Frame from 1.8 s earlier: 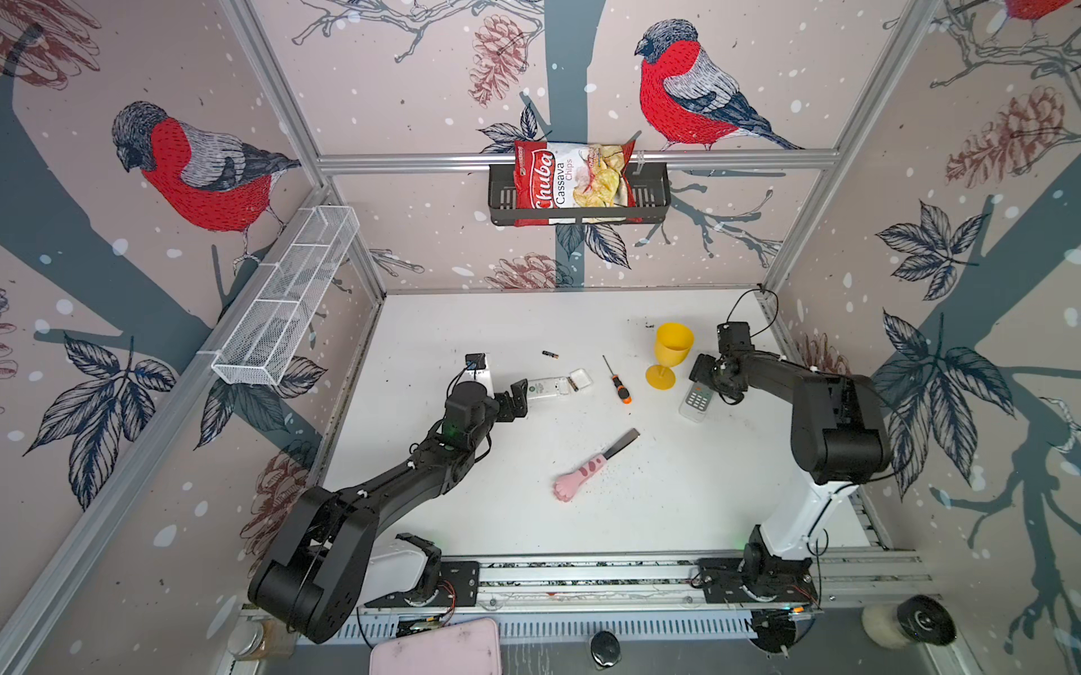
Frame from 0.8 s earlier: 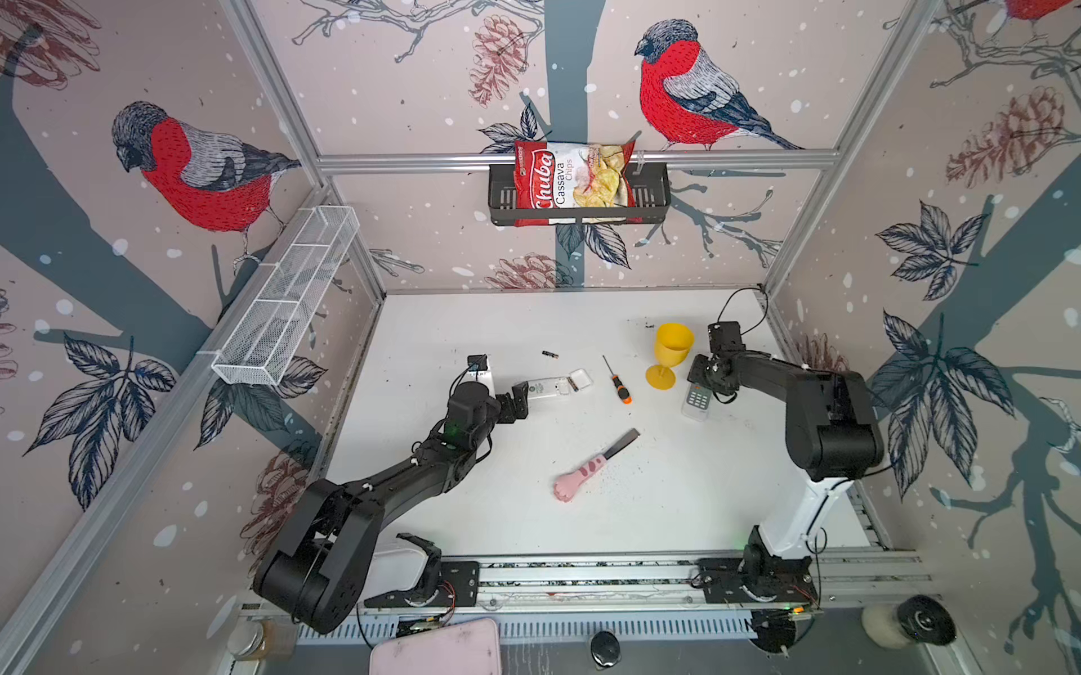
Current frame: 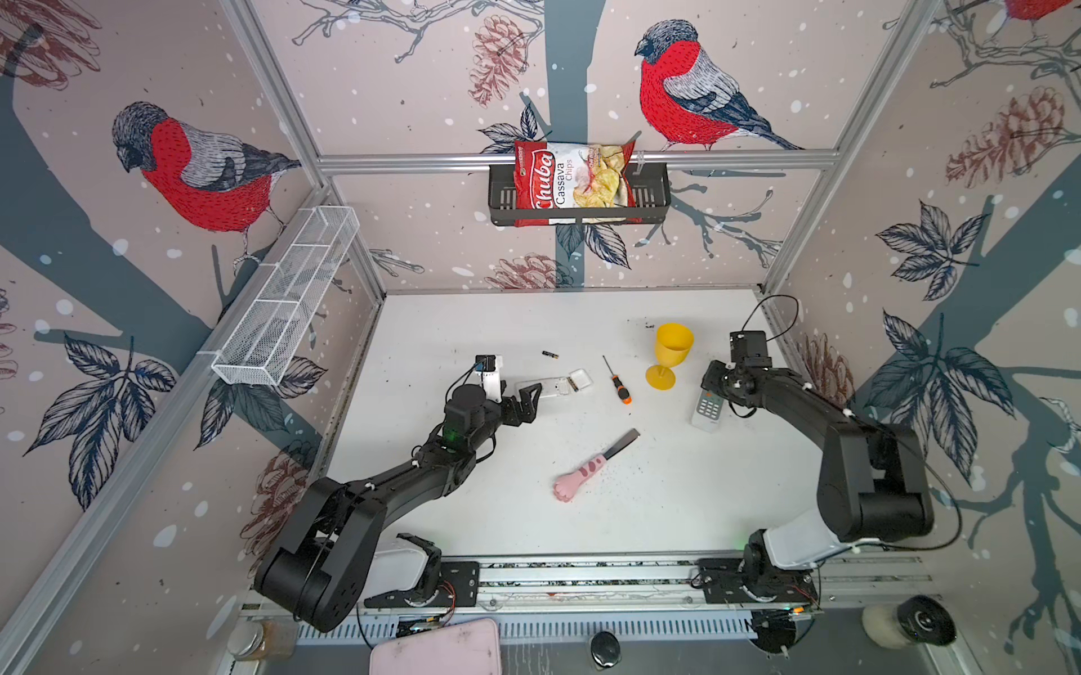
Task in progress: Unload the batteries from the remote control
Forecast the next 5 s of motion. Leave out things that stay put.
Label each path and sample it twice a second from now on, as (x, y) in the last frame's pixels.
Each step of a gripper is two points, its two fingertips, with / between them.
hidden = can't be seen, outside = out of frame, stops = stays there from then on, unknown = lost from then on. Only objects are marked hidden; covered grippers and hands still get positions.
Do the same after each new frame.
white remote control with grey buttons: (708, 407) (689, 391) (643, 360) (606, 342) (592, 337) (589, 332) (586, 329) (584, 327) (566, 323) (523, 368) (502, 413)
small white battery cover: hidden hidden hidden hidden hidden hidden hidden hidden hidden (529, 397) (509, 428)
robot's left gripper: (507, 382)/(540, 386) (530, 371)/(560, 379) (554, 347)/(578, 360) (575, 329)/(592, 346) (579, 312)/(589, 330) (586, 307)/(593, 324) (588, 310)/(592, 323) (587, 310)/(591, 320) (567, 312)/(577, 315) (511, 369)/(530, 363) (488, 407)/(509, 399)
robot's right gripper: (706, 378)/(727, 388) (696, 354)/(717, 361) (630, 322)/(645, 320) (596, 310)/(601, 303) (582, 309)/(579, 302) (578, 305)/(574, 298) (576, 303)/(571, 296) (575, 300)/(572, 292) (583, 292)/(591, 287) (574, 314)/(588, 311) (563, 343)/(580, 339)

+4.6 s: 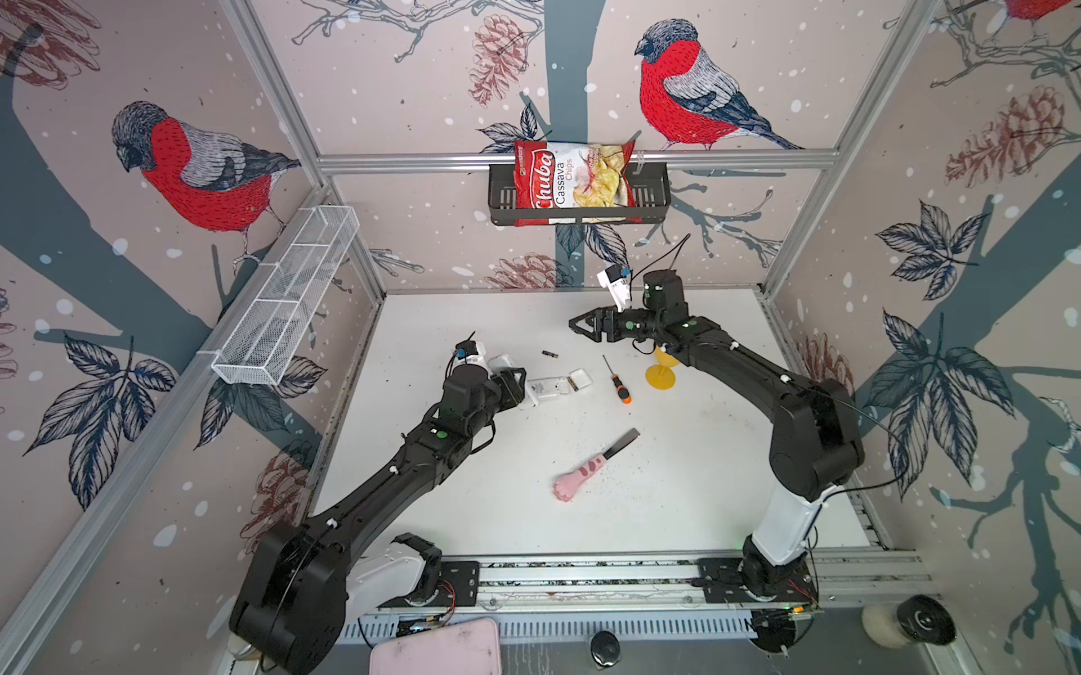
white remote control with grey buttons: (513, 380) (502, 415) (502, 423) (501, 427) (501, 426) (509, 423) (515, 419) stops
small white battery cover: (529, 397) (508, 430) (505, 436) (505, 440) (505, 440) hidden hidden (535, 413) hidden (534, 408) (534, 408)
robot's left gripper: (503, 378)/(523, 371) (488, 407)/(509, 399) (488, 414)/(510, 407) (489, 418)/(514, 410) (482, 431)/(510, 421) (505, 438)/(532, 429) (530, 422)/(555, 416) (534, 366)/(570, 379) (517, 372)/(546, 400) (502, 389)/(522, 422) (504, 396)/(518, 427)
robot's right gripper: (571, 323)/(586, 320) (562, 344)/(580, 339) (562, 346)/(580, 341) (563, 346)/(580, 341) (565, 345)/(583, 340) (565, 345)/(585, 339) (575, 355)/(597, 347) (613, 372)/(640, 370) (630, 366)/(658, 369) (621, 364)/(648, 365) (619, 366)/(646, 365)

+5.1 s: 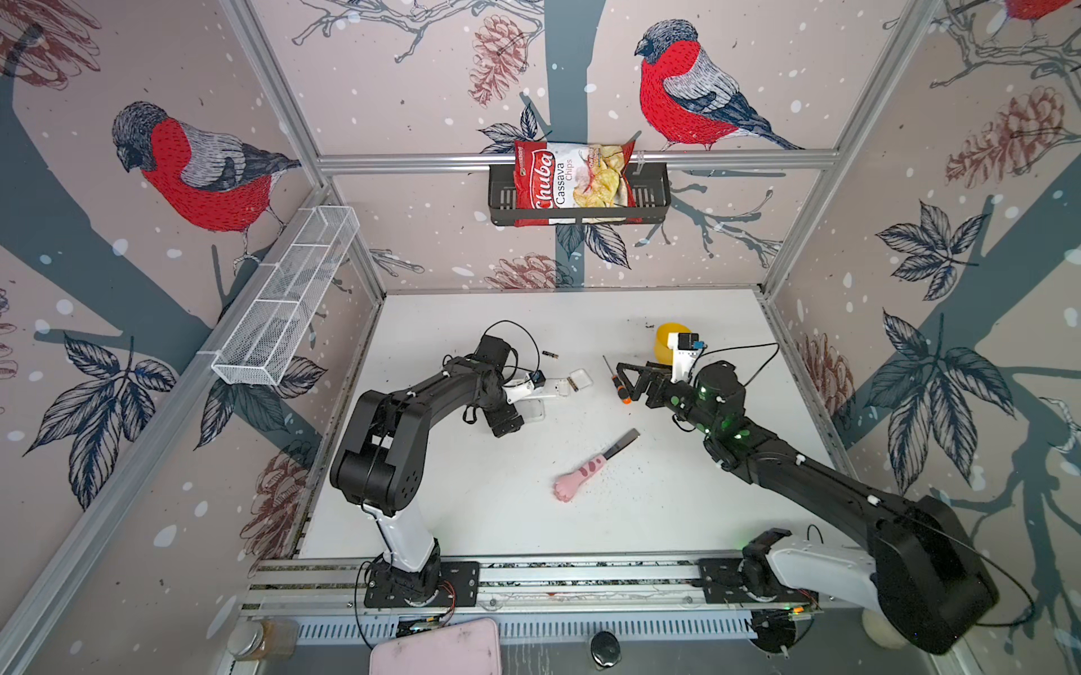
white remote control with grey buttons: (519, 412) (520, 415) (520, 415) (522, 416) (526, 420) (539, 426) (561, 436) stops
small white battery cover: (534, 408) (535, 412) (535, 412) (537, 412) (542, 415) (556, 420) (578, 429) stops
robot's left gripper: (504, 398)/(517, 429) (501, 409)/(512, 435) (500, 405)/(513, 434) (509, 412)/(519, 435) (510, 418)/(517, 436) (526, 419)/(532, 441) (550, 425)/(556, 449) stops
robot's right gripper: (619, 366)/(646, 365) (618, 367)/(645, 366) (616, 368)/(642, 367) (616, 367)/(642, 366) (614, 369)/(639, 366) (587, 375)/(605, 372) (570, 404)/(586, 398) (577, 423)/(595, 414) (576, 432)/(589, 425) (580, 427)/(590, 423) (583, 423)/(591, 420)

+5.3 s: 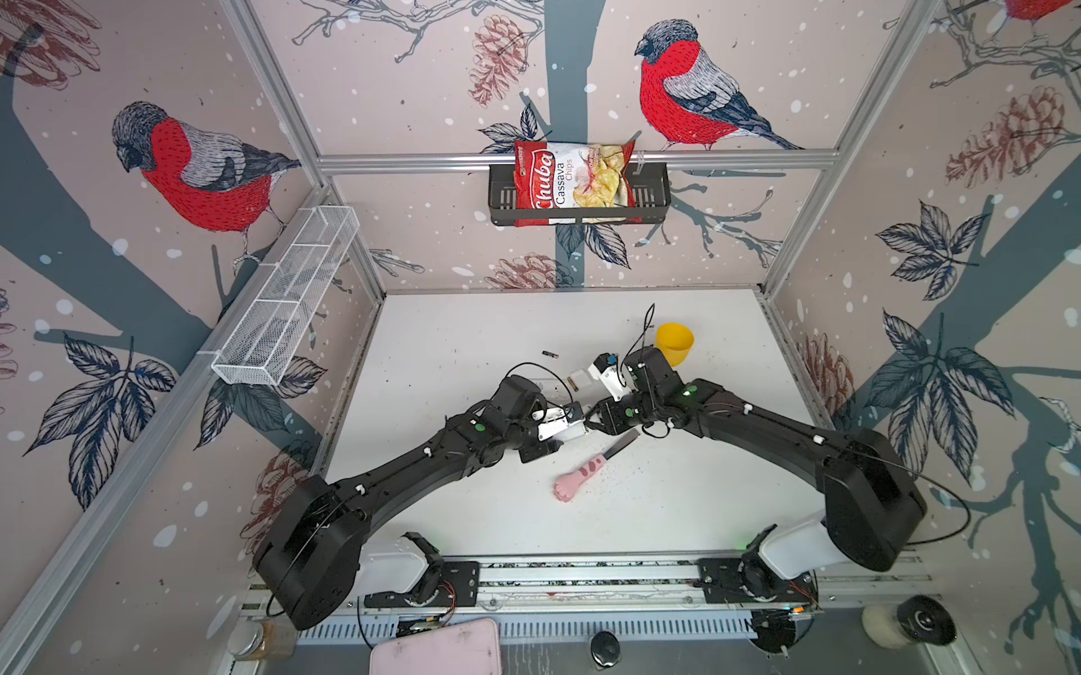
small white battery cover: (581, 429) (598, 424) (606, 424) (608, 424) (608, 424) (608, 424) (608, 424) (608, 424) (608, 424) (608, 424) hidden
orange and black screwdriver: hidden hidden (616, 381) (616, 381) (616, 381) (616, 381) (616, 381) (615, 381) (591, 373) (566, 371) (550, 371)
robot's left gripper: (554, 419)/(561, 443) (554, 421)/(561, 444) (553, 424)/(560, 447) (547, 428)/(554, 450) (542, 427)/(549, 448) (539, 426)/(549, 451) (534, 412)/(549, 450) (517, 370)/(546, 403) (480, 363)/(519, 366) (481, 368)/(511, 360) (504, 355)/(525, 348)
robot's right gripper: (586, 421)/(593, 417) (591, 417)/(599, 414) (605, 403)/(614, 400) (614, 401)/(624, 399) (611, 399)/(624, 397) (613, 393)/(629, 390) (615, 397)/(629, 394) (617, 399)/(627, 397) (597, 396)/(606, 391) (574, 384)/(581, 376) (557, 386)/(564, 376)

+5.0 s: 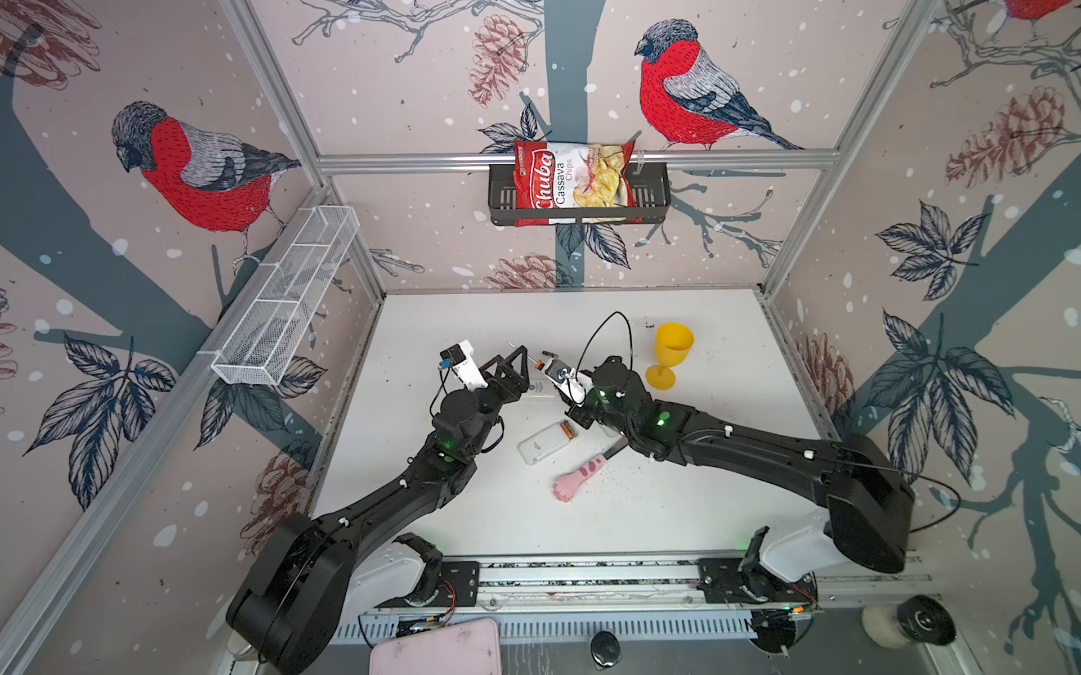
orange and black screwdriver: (551, 371) (547, 375) (547, 371) (549, 363) (552, 351) (556, 337) (559, 327) (557, 326) (557, 327) (548, 346) (553, 345)
robot's left gripper: (502, 357)/(525, 349) (527, 352)/(533, 350) (536, 353)/(537, 353) (532, 347)/(533, 347) (540, 334)/(540, 334) (545, 314)/(545, 314) (546, 304)/(547, 304) (545, 303)/(546, 303) (538, 317)/(545, 321) (530, 340)/(535, 342) (532, 346)/(537, 348)
robot's right gripper: (557, 386)/(564, 376) (559, 391)/(565, 381) (562, 388)/(568, 377) (573, 380)/(592, 355) (581, 361)/(594, 340) (566, 349)/(570, 332) (562, 332)/(561, 322) (557, 326)/(556, 322) (557, 331)/(557, 326) (548, 354)/(552, 347) (554, 352)/(559, 344)

